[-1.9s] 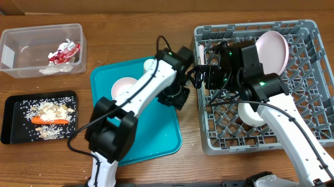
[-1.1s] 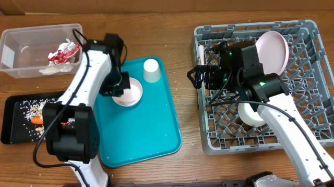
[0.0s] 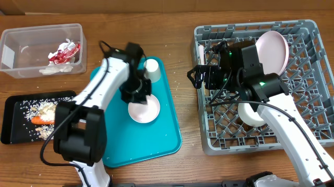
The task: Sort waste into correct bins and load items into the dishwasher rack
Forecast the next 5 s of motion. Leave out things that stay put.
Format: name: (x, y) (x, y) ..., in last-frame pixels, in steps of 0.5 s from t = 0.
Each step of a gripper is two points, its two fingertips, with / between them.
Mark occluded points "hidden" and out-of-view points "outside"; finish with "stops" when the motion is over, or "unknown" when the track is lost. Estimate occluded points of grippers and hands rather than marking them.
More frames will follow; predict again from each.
white cup: (152, 71) (152, 71) (152, 71) (152, 71) (151, 71) (150, 71) (150, 71) (169, 58) (189, 44) (228, 39) (240, 50)
robot's left gripper: (146, 103)/(146, 103) (92, 80)/(117, 70) (82, 81)/(106, 69) stops
robot's right gripper: (188, 75)/(210, 76) (188, 75)/(210, 76) (182, 61)/(203, 64) (143, 71)/(165, 65) (143, 64)/(164, 59) (142, 69)/(163, 63) (141, 71)/(158, 66) (144, 70)/(158, 65) (172, 44)/(187, 43) (234, 32)/(250, 36) (235, 41)/(255, 47)

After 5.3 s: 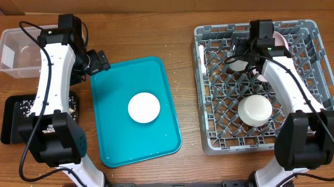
small pink bowl: (144, 108) (144, 108) (144, 108) hidden hidden (164, 103) (221, 74) (280, 77) (293, 77) (299, 75) (293, 71)
robot's right gripper: (233, 48)/(257, 55) (198, 40)/(220, 41) (127, 109)/(147, 97) (127, 129)/(143, 116) (137, 122)/(139, 120) (144, 112)/(144, 112) (214, 68)/(214, 68) (289, 71)/(289, 71) (311, 83)/(311, 83) (302, 71)/(302, 71) (296, 68)/(296, 68)

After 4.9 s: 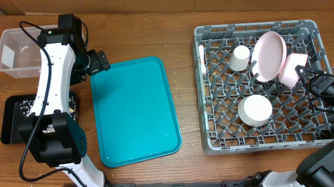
small pink bowl: (293, 70) (293, 76) (296, 82) (299, 83) (295, 81) (295, 81) (295, 81) (294, 81) (295, 81) (296, 81) (304, 81)
robot's right gripper: (296, 68)/(296, 68) (296, 72)/(296, 73) (297, 71)/(297, 71) (306, 79)/(305, 83) (320, 85)/(321, 94) (310, 82)/(315, 93) (307, 89)/(312, 98) (308, 95)/(308, 95) (300, 97)/(303, 103) (295, 92)/(300, 100) (314, 96)/(314, 96)

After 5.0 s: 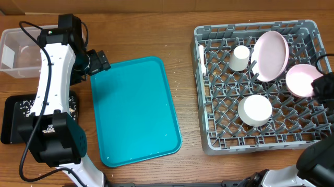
small pink bowl: (304, 81) (328, 98) (320, 96) hidden hidden (332, 121) (330, 121) (329, 119) (321, 107) (310, 82) (299, 57)
robot's right gripper: (314, 96)/(314, 96) outside outside (317, 87)/(322, 91) (324, 85)/outside (320, 96)/(329, 110) (321, 101)/(329, 111) (322, 107)/(326, 112) (318, 86)/(318, 86) (315, 53)/(315, 53) (304, 54)/(304, 54)

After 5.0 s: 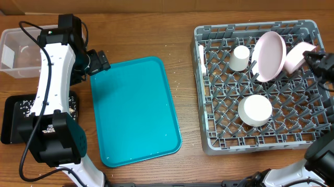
small pink bowl: (299, 57) (293, 66) (292, 74) (293, 81) (295, 88) (295, 90) (295, 90) (295, 92) (293, 95) stops
robot's right gripper: (304, 54)/(304, 54) (300, 64)/(300, 64) (298, 70)/(298, 70) (309, 86)/(309, 91) outside (306, 64)/(306, 64) (302, 75)/(302, 75) (297, 85)/(297, 85) (297, 100)/(297, 100) (312, 97)/(313, 98) (271, 114)/(277, 121)

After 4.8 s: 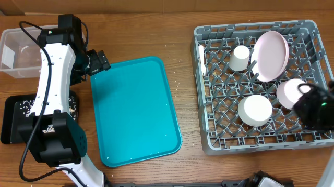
robot's right gripper: (294, 108)/(296, 109) (262, 100)/(276, 124) (259, 103)/(274, 126) (231, 94)/(247, 101) (225, 103)/(245, 100) (227, 110)/(249, 104) (233, 109)/(258, 103) (234, 109)/(262, 102) (244, 104)/(270, 105) stops

